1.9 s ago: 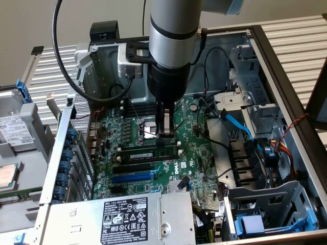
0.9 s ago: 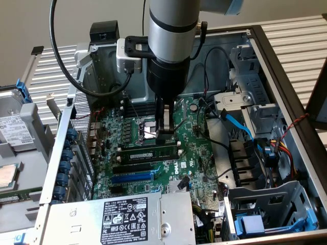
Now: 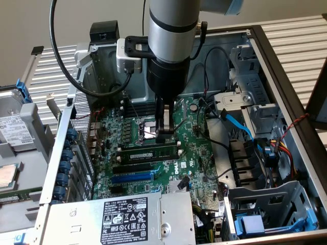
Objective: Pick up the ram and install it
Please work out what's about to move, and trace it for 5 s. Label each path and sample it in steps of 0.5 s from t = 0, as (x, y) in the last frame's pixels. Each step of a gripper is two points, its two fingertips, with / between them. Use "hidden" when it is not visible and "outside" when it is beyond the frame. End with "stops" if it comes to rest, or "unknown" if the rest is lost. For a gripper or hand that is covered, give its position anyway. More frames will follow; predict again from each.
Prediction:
black two-finger gripper: (160, 143)/(159, 134) (160, 140)/(160, 137) (160, 139)/(160, 138) (159, 140)/(159, 138) (158, 141)/(158, 140) (158, 144)/(158, 143) (158, 147)/(158, 145) (158, 148)/(158, 147) (158, 148)/(158, 146) (158, 146)/(158, 145) (158, 144)/(158, 143)

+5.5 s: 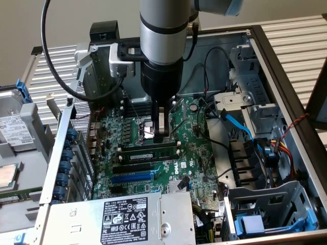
black two-finger gripper: (158, 142)/(158, 141) (158, 140)/(158, 138) (158, 138)/(158, 136) (157, 135)/(157, 134) (157, 133)/(157, 132) stops

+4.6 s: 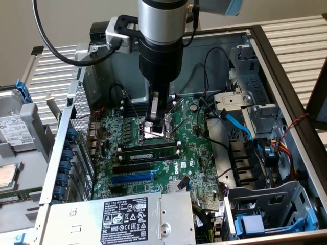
black two-finger gripper: (157, 133)/(158, 132) (157, 132)/(159, 131) (158, 132)/(160, 131) (158, 132)/(160, 131) (159, 132)/(161, 131) (159, 132)/(162, 131) (160, 132)/(163, 131) (161, 132)/(164, 131) stops

